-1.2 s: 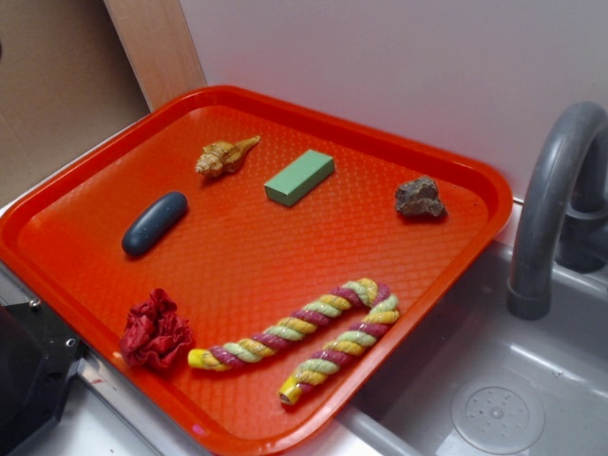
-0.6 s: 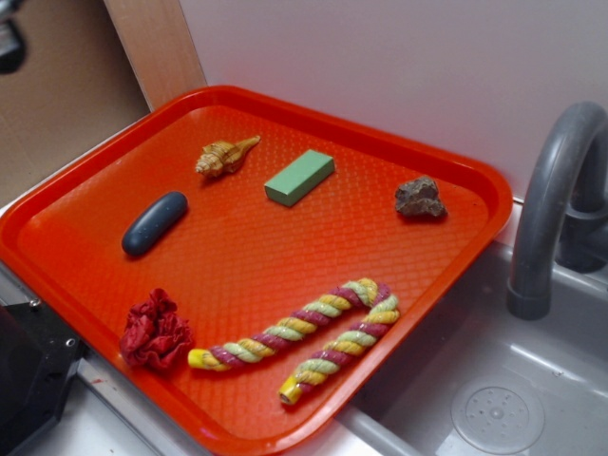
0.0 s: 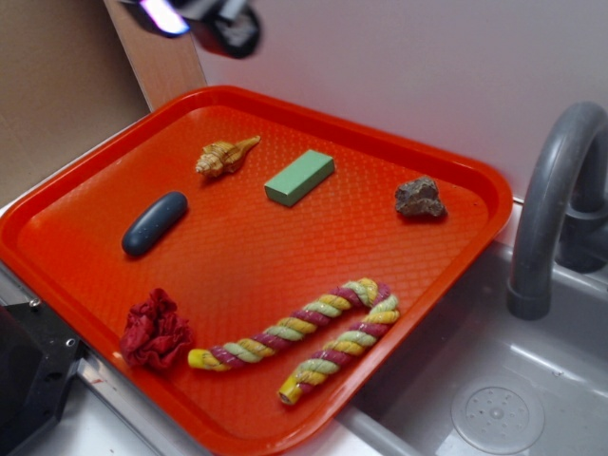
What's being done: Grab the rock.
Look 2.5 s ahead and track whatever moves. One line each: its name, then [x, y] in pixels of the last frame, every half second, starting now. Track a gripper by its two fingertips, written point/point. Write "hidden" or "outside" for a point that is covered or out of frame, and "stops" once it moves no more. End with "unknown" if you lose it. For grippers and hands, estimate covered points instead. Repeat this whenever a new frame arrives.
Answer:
rough gray-brown rock: [419, 198] [419, 198] [419, 198] [437, 201] [379, 179] [248, 81]
robot's right gripper: [203, 29]/[255, 40] [323, 82]/[381, 98] [386, 150]/[446, 169] [442, 188]/[491, 206] [391, 173]/[436, 197] [243, 54]/[290, 71]

